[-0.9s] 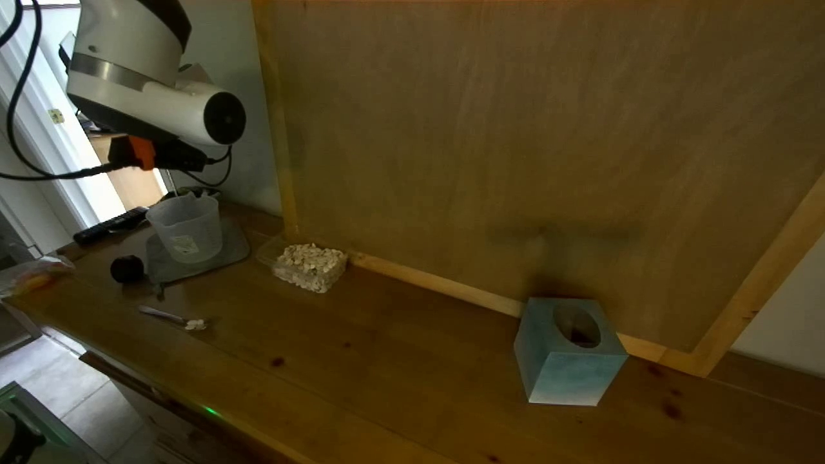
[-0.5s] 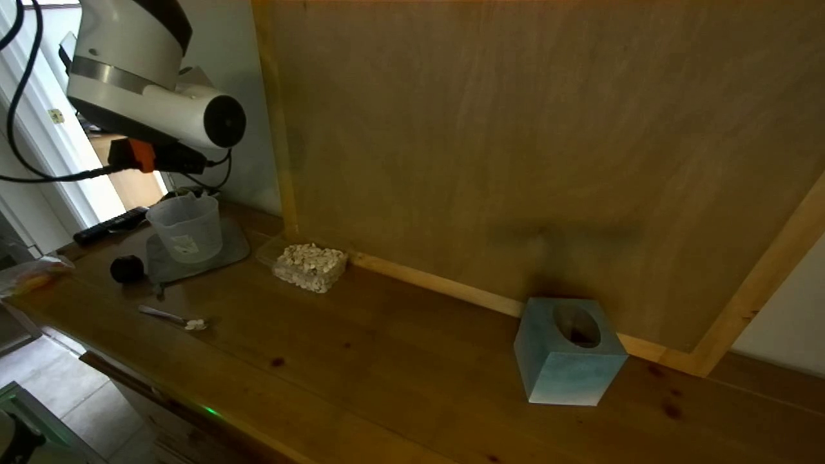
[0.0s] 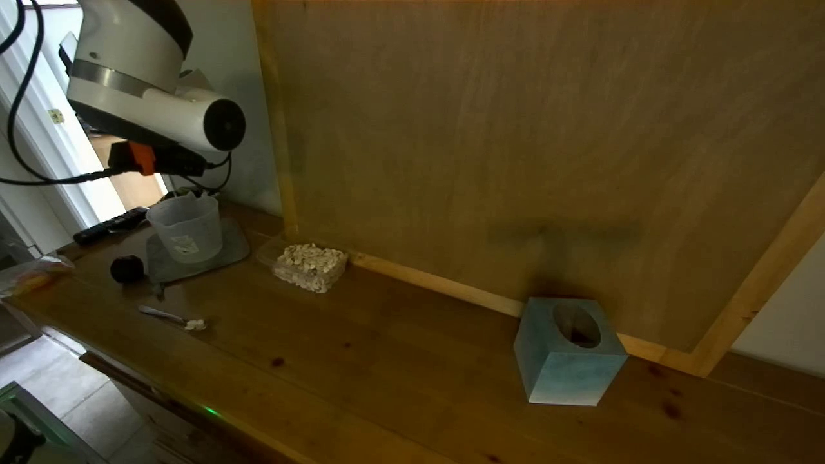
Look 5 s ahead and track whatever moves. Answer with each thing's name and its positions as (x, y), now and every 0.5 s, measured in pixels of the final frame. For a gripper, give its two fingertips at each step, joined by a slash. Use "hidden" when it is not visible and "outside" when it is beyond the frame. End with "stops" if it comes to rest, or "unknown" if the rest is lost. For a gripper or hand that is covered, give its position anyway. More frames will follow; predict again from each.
clear glass jar: hidden hidden hidden hidden hidden hidden hidden hidden (156, 165) (164, 167) (175, 168)
gripper: (112, 105)/(110, 104) (112, 105)/(110, 104) (114, 101)/(111, 100) (115, 99)/(113, 98) (116, 98)/(114, 98) (121, 109)/(119, 109) (133, 124)/(130, 123) (141, 147)/(138, 146) (136, 160)/(133, 160) (143, 161)/(140, 161) (153, 158)/(151, 158)

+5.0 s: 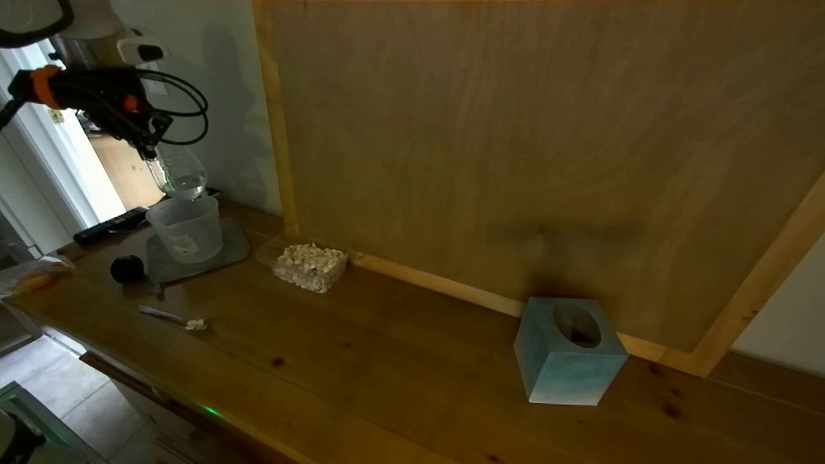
clear glass jar: (175, 168) (184, 177) (187, 210) (196, 237) (207, 252) (212, 260) (214, 266) stops
gripper: (153, 158)/(151, 158) (162, 165)/(160, 164) (171, 194)/(169, 193) (178, 229)/(176, 228) (189, 240)/(187, 239) (196, 247)/(194, 247) (196, 254)/(194, 253) (200, 254)/(197, 253) (210, 254)/(187, 247) (207, 237)/(167, 228) (193, 214)/(153, 208)

